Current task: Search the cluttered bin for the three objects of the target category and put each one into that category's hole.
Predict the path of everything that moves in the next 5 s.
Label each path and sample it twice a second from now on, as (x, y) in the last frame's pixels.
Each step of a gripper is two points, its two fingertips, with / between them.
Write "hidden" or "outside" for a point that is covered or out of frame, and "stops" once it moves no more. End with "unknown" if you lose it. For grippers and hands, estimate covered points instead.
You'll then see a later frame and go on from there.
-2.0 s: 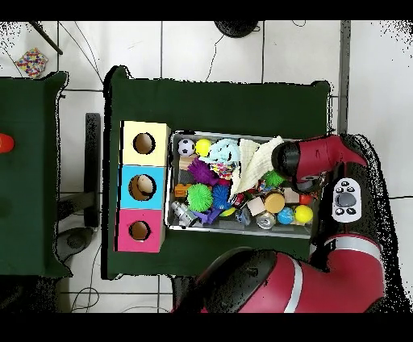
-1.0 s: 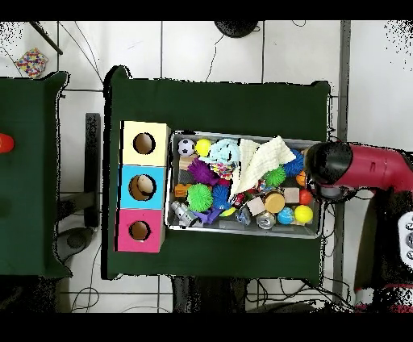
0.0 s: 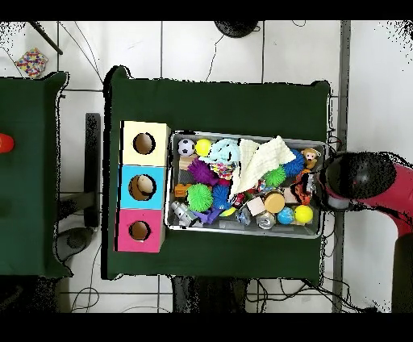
small brown plush animal: (299, 190) (278, 198) (253, 203) hidden hidden hidden hidden hidden (139, 228) stops
gripper: (312, 189)/(312, 189) (293, 198)/(293, 198) (259, 199)/(259, 199) (218, 208)/(218, 208) (199, 223)/(199, 223) (182, 224)/(182, 224) (169, 222)/(169, 222) (156, 232)/(156, 232) (155, 233)/(155, 233) (153, 231)/(153, 231) (151, 233)/(151, 233)

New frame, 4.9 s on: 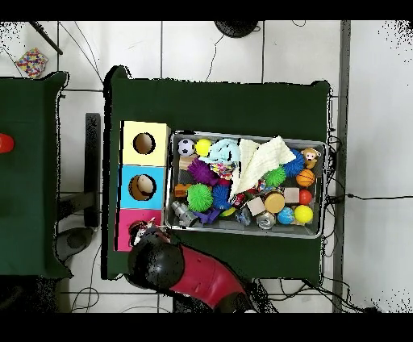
gripper: (151, 232)/(151, 232) (146, 237)/(146, 237) (143, 240)/(143, 240) (142, 240)/(142, 240) (136, 239)/(141, 241) (128, 240)/(141, 244) (126, 241)/(140, 244) (125, 247)/(138, 250) (130, 252)/(143, 255) (137, 253)/(150, 257) (149, 263)/(163, 265)

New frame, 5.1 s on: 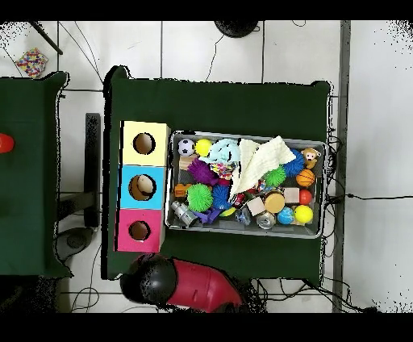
gripper: (152, 263)/(166, 266) (180, 248)/(193, 251) (198, 231)/(210, 234) (205, 225)/(217, 227) (218, 218)/(231, 220) (239, 212)/(251, 214) (248, 208)/(260, 209) (248, 208)/(259, 209) (248, 208)/(259, 209) (249, 208)/(261, 208) (257, 197)/(269, 197)

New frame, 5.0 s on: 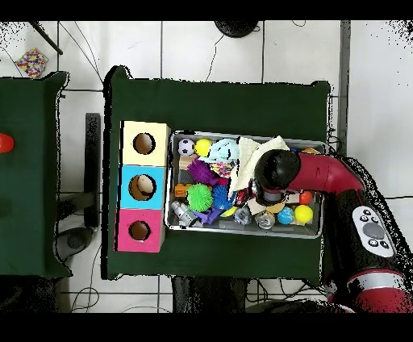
gripper: (257, 196)/(270, 196) (264, 179)/(277, 180) (274, 168)/(287, 168) (286, 165)/(299, 163) (293, 158)/(306, 156) (294, 158)/(307, 156) (291, 155)/(303, 153) (290, 156)/(302, 154) (285, 162)/(296, 160) (286, 161)/(298, 158) (287, 160)/(299, 156)

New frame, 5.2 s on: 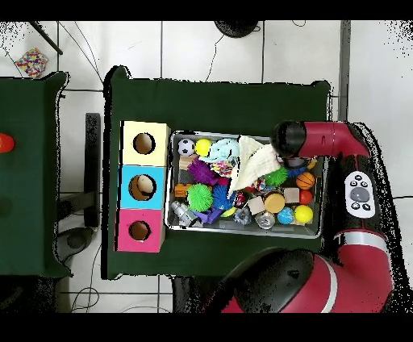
cream cloth: (256, 161) (254, 161) (254, 161) (258, 161) (264, 162) (268, 162) (264, 163) (262, 166) (260, 169) stops
blue spiky ball with eyes: (295, 166) (296, 167) (296, 168) (301, 174) (309, 181) (307, 186) (297, 188) hidden hidden hidden hidden
gripper: (290, 159)/(300, 156) (293, 158)/(293, 158) (295, 159)/(295, 159) (305, 170)/(305, 170) (315, 173)/(315, 173) (309, 178)/(309, 178) (293, 175)/(293, 175) (270, 184)/(270, 184) (263, 191)/(263, 191) (255, 198)/(266, 196) (255, 202)/(267, 199)

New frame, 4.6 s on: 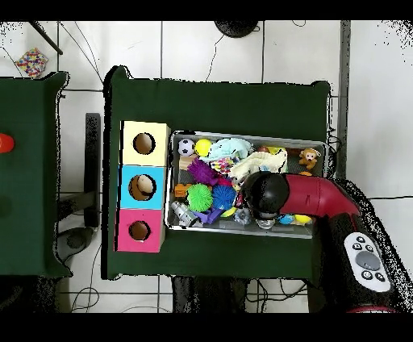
cream cloth: (259, 170) (259, 170) (260, 169) (260, 168) (261, 167) (262, 167) (263, 166) (265, 166) (265, 167) stops
gripper: (255, 198)/(266, 196) (255, 202)/(267, 199) (259, 197)/(272, 194) (266, 186)/(278, 183) (278, 175)/(291, 172) (286, 168)/(299, 164) (289, 164)/(301, 161) (297, 162)/(309, 158) (299, 160)/(311, 156) (301, 158)/(313, 154) (306, 159)/(318, 155)

